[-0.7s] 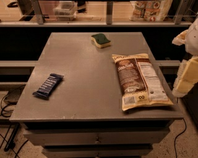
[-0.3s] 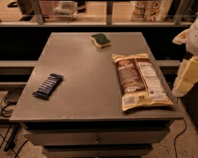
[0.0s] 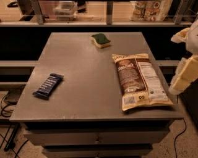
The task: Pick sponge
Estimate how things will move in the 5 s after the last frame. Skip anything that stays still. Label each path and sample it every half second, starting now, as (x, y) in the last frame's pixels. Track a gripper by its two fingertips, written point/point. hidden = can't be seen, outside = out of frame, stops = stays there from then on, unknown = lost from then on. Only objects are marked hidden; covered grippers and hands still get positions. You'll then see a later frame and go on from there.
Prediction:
green and yellow sponge: (101, 41) (101, 41) (101, 41) (101, 41) (101, 41) (101, 41) (101, 41) (101, 41) (101, 41) (100, 41) (97, 40)
robot gripper with yellow fingers: (172, 92)/(172, 39) (156, 80)/(160, 30) (141, 69)/(148, 23) (127, 60)/(136, 21) (123, 59)/(131, 22) (114, 56)/(126, 22) (107, 53)/(120, 25) (99, 52)/(115, 29) (92, 50)/(109, 33) (92, 49)/(106, 36) (93, 46)/(101, 39)

